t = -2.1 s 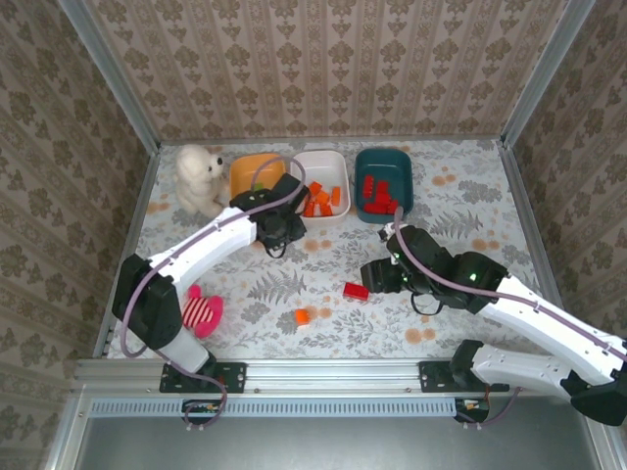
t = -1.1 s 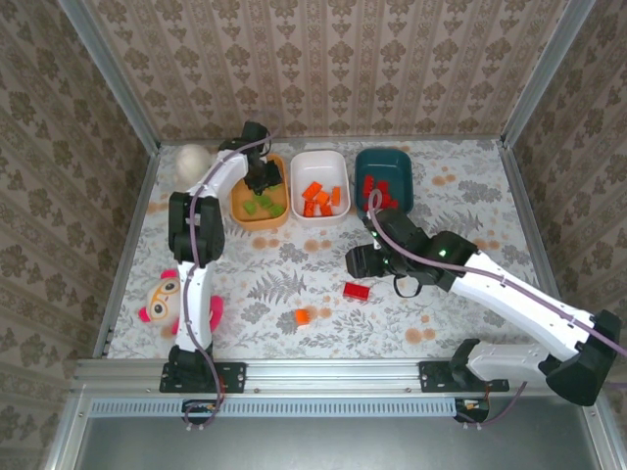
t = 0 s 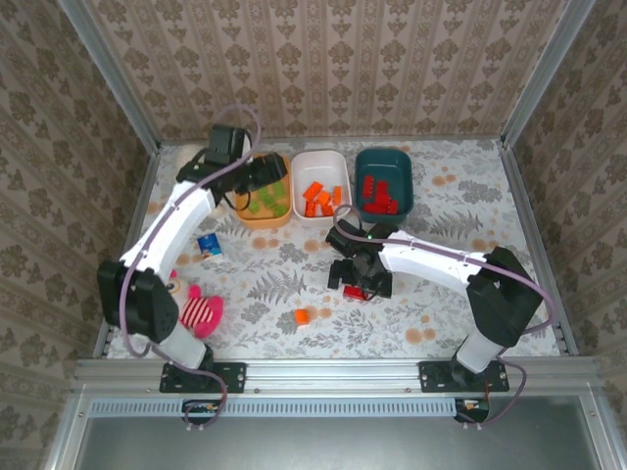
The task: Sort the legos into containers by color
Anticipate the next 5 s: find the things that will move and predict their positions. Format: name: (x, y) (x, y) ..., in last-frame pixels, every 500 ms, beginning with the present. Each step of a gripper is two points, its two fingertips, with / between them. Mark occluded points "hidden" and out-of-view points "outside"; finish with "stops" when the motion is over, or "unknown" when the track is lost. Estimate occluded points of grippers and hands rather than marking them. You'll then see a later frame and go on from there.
red lego brick: (356, 291) (356, 291) hidden hidden hidden hidden hidden hidden (397, 180) stops
robot's left gripper: (259, 180)/(281, 170) (252, 221)/(274, 212) (255, 229)/(277, 221) (271, 241)/(293, 234) (278, 242)/(300, 236) (274, 242)/(297, 236) (271, 242)/(294, 235) (268, 255)/(295, 251) (272, 300)/(300, 300) (290, 317)/(318, 315) (291, 317)/(315, 315)
robot's right gripper: (339, 287)/(375, 293) (341, 292)/(370, 299) (344, 287)/(365, 289) (364, 201)/(385, 208) (378, 171)/(388, 187) (390, 175)/(394, 192) (396, 178)/(398, 196) (394, 165)/(396, 190) (386, 123)/(398, 152) (355, 232)/(380, 238) (370, 258)/(392, 257)

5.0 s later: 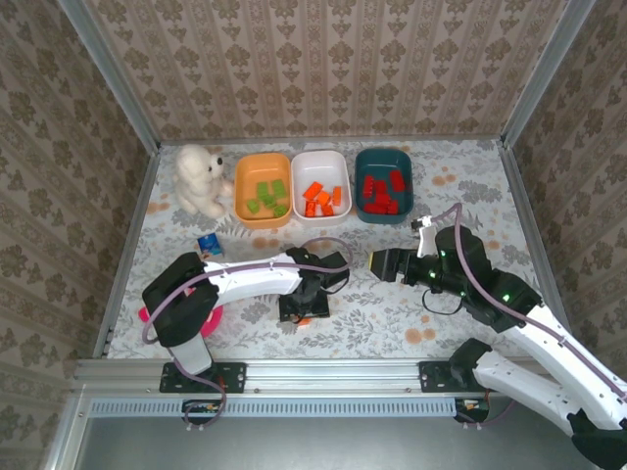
orange lego brick: (303, 317) (306, 317) (307, 316) hidden hidden hidden hidden (329, 183) stops
robot's left gripper: (291, 317)/(315, 315) (297, 317)/(312, 316) (298, 311)/(308, 311) (310, 199)/(319, 198) (320, 169)/(329, 168) (321, 181)/(334, 179) (307, 163)/(330, 158) (163, 218)/(200, 199) (156, 263)/(191, 252) (163, 233)/(196, 224) (188, 229)/(221, 227)
robot's right gripper: (370, 257)/(392, 257) (369, 260)/(391, 260) (369, 259)/(391, 259) (364, 244)/(388, 246) (367, 226)/(392, 232) (374, 230)/(399, 237) (379, 208)/(414, 214) (442, 216)/(481, 228) (437, 230)/(473, 236) (431, 218)/(466, 224) (427, 218)/(462, 222)

